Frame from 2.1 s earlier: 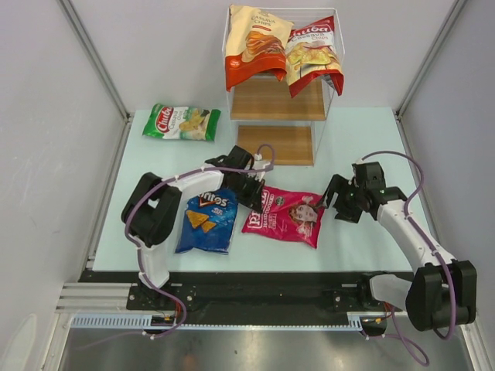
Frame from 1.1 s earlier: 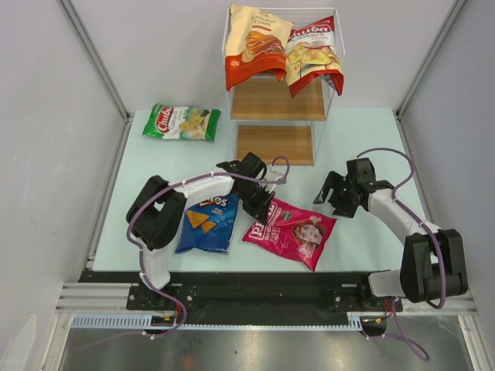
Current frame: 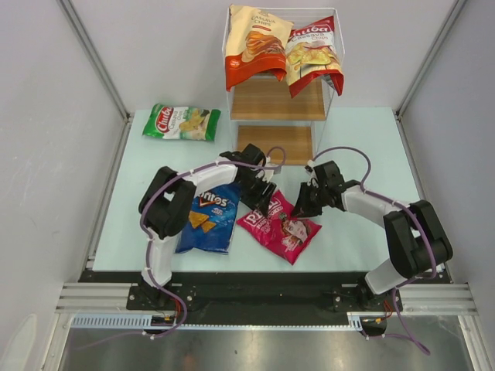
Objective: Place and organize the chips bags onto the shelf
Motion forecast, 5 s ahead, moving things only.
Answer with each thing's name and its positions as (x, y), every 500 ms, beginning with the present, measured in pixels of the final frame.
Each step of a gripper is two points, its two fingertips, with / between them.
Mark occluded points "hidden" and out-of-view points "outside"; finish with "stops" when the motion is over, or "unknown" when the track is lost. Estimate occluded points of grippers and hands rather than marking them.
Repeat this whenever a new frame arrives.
pink chips bag: (279, 226) (293, 221) (301, 219) (301, 218) (300, 216) (298, 213) (291, 211) (287, 208) (285, 208) (285, 208) (288, 205)
robot's left gripper: (256, 210)/(266, 215) (250, 201)/(263, 201) (260, 215)/(277, 212) (267, 226)/(284, 221) (280, 223)/(286, 221) (280, 219)/(280, 219) (271, 213)/(271, 213) (268, 212)/(268, 212) (268, 215)/(268, 215) (269, 217)/(269, 217) (254, 214)/(266, 211)
robot's right gripper: (291, 215)/(292, 215) (313, 208)/(313, 208) (317, 208)/(317, 208) (314, 206)/(314, 206) (311, 206)/(311, 206) (316, 196)/(328, 210) (308, 206)/(324, 223) (302, 228)/(317, 247) (287, 216)/(299, 234) (286, 218)/(297, 233) (297, 217)/(297, 217)

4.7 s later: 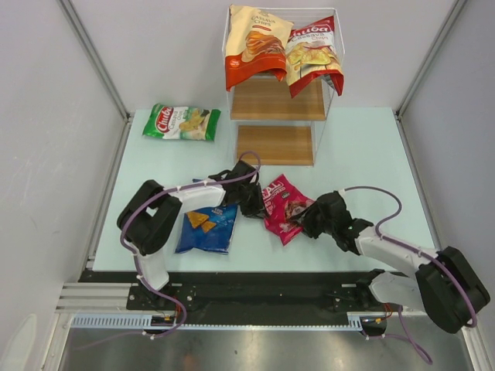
pink chips bag: (285, 209) (291, 202) (291, 164) (281, 122) (269, 110) (269, 110) (275, 110) (282, 108) (286, 106) (286, 107) (298, 100)
robot's left gripper: (267, 217)/(269, 217) (238, 200)/(253, 196) (215, 211)/(230, 205) (216, 211)/(231, 206) (217, 213)/(231, 208) (216, 214)/(231, 210) (218, 211)/(233, 207) (220, 209)/(235, 205) (220, 207)/(234, 203) (216, 209)/(231, 205) (215, 210)/(230, 206)
robot's right gripper: (291, 220)/(294, 224) (300, 210)/(300, 210) (303, 158)/(303, 158) (288, 111)/(288, 111) (276, 94)/(276, 94) (271, 101)/(271, 101) (273, 97)/(273, 97) (284, 97)/(284, 97) (284, 105)/(284, 105) (292, 113)/(292, 113) (302, 106)/(302, 106)

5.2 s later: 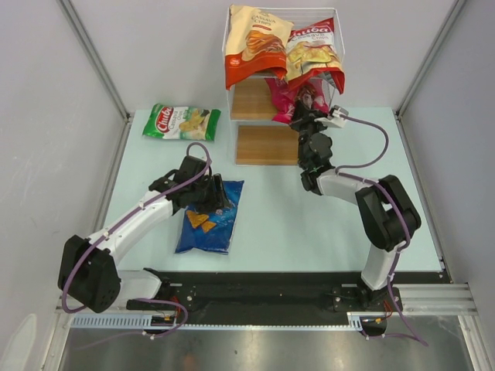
blue Doritos bag: (210, 216) (210, 216) (210, 216) (210, 216) (210, 216) (210, 216) (210, 216) (210, 216) (210, 217) (213, 216) (221, 210)
robot's left gripper: (215, 210)/(230, 206) (215, 211)/(230, 207) (216, 211)/(231, 207) (216, 214)/(230, 210) (215, 217)/(229, 213) (216, 215)/(230, 211) (213, 202)/(232, 197) (177, 182)/(199, 173) (181, 216)/(201, 206) (206, 217)/(211, 214) (219, 204)/(219, 204)
robot's right gripper: (301, 101)/(301, 101) (287, 93)/(295, 98) (275, 105)/(279, 108) (284, 110)/(284, 110) (297, 104)/(297, 104) (285, 113)/(286, 115) (288, 121)/(293, 130) (294, 157)/(302, 165) (314, 178)/(322, 186) (310, 191)/(319, 198) (292, 203)/(300, 216)

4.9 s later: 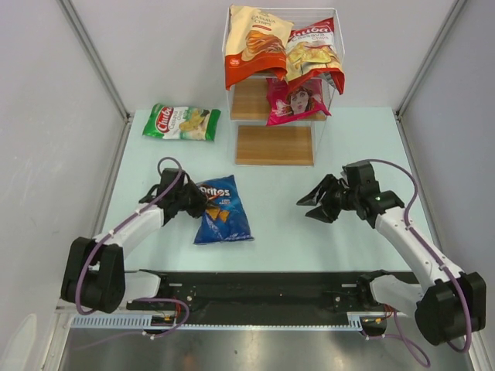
blue Doritos bag: (220, 211) (227, 207) (232, 205) (234, 208) (239, 210) (242, 213) (243, 214) (242, 215) (241, 216) (238, 215) (237, 213)
robot's left gripper: (217, 206)/(217, 206) (223, 204)/(223, 204) (228, 202)/(228, 202) (232, 206)/(232, 206) (227, 217)/(234, 211) (239, 230)/(239, 230) (245, 227)/(245, 227) (244, 228)/(244, 228) (241, 229)/(241, 229) (237, 228)/(237, 228) (236, 226)/(236, 226)
robot's right gripper: (298, 204)/(306, 214) (255, 214)/(266, 231) (244, 224)/(256, 242) (243, 224)/(251, 238) (255, 229)/(255, 230) (253, 221)/(266, 236) (245, 220)/(259, 233) (241, 217)/(254, 230) (243, 231)/(260, 244) (239, 231)/(255, 243) (238, 226)/(253, 239)

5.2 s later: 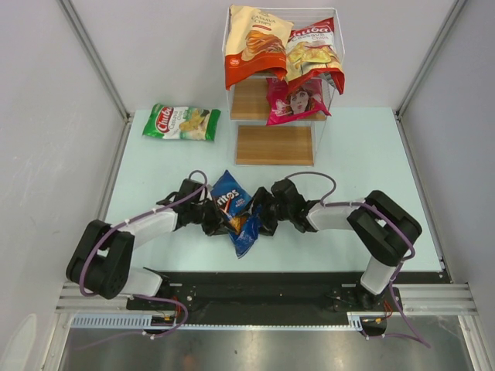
blue Doritos bag: (236, 213) (235, 212) (233, 207) (255, 202) (276, 192) (283, 164) (288, 147) stops
robot's left gripper: (235, 231)/(235, 231) (235, 231)/(235, 231) (233, 230)/(238, 225) (205, 208)/(218, 198) (201, 217)/(214, 206) (201, 214)/(214, 204) (205, 217)/(217, 206) (204, 220)/(216, 210) stops
robot's right gripper: (237, 215)/(250, 229) (235, 211)/(247, 225) (239, 215)/(239, 216) (267, 203)/(267, 203) (281, 180)/(281, 180) (287, 147)/(287, 147) (287, 145)/(287, 145) (281, 159)/(281, 159) (287, 154)/(287, 154) (291, 149)/(290, 155) (284, 146)/(284, 158)

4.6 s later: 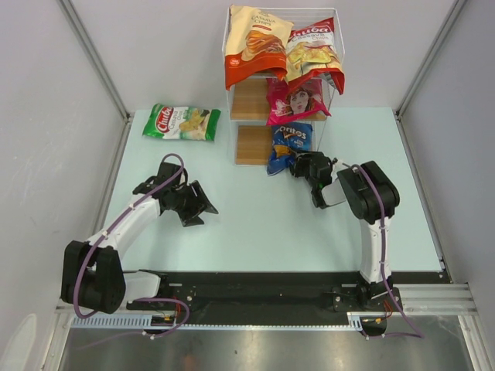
robot's left gripper: (203, 222)/(216, 212) (201, 221)/(217, 209) (202, 215)/(217, 204) (202, 218)/(217, 206) (203, 207)/(219, 195) (199, 204)/(217, 190) (200, 207)/(209, 188) (200, 175)/(199, 156) (193, 154)/(188, 137) (183, 143)/(181, 125) (185, 137)/(184, 125)
robot's right gripper: (291, 148)/(290, 156) (282, 144)/(282, 156) (278, 161)/(279, 170) (292, 163)/(292, 167) (290, 156)/(290, 164) (285, 154)/(288, 169) (303, 161)/(308, 176) (315, 163)/(320, 179) (324, 166)/(328, 182) (327, 172)/(331, 187) (328, 173)/(332, 189)

